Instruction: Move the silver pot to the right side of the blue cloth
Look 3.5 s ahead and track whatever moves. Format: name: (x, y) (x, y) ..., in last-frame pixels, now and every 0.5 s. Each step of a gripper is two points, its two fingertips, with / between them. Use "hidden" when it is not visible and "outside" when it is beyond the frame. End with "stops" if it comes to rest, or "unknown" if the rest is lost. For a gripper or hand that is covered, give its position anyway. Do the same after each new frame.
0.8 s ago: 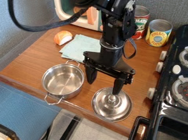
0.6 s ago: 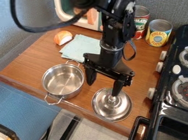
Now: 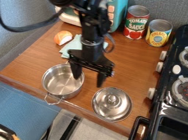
silver pot: (63, 82) (65, 81) (66, 80) (68, 76) (88, 66) (120, 59) (123, 59) (124, 60)
black robot gripper: (76, 79)/(99, 87) (79, 85)/(97, 91) (80, 86)/(93, 91) (83, 82)/(88, 85) (105, 72)/(109, 75) (134, 67)/(139, 70) (137, 66)/(141, 70) (137, 68)/(144, 70)

